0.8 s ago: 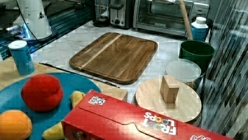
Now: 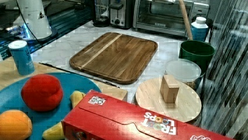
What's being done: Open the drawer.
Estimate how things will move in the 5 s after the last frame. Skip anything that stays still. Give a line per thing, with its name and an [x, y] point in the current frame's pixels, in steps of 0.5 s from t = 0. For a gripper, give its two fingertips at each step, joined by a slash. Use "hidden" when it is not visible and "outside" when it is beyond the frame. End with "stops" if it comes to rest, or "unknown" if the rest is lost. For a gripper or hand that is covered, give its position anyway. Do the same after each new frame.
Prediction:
black robot gripper: outside outside [100, 22]/[117, 17] [92, 35]/[108, 29] [83, 48]/[99, 41] [74, 60]/[91, 51] [69, 69]/[87, 59] [72, 73]/[90, 64] [75, 77]/[93, 68] [76, 77]/[95, 68] [77, 78]/[96, 69]

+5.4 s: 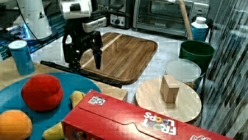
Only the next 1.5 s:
wooden drawer with black handle: [56, 101] [70, 88] [82, 77] [90, 70]
black robot gripper: [78, 78]/[98, 69] [92, 68]/[109, 60] [103, 58]/[117, 51] [110, 51]/[122, 44]

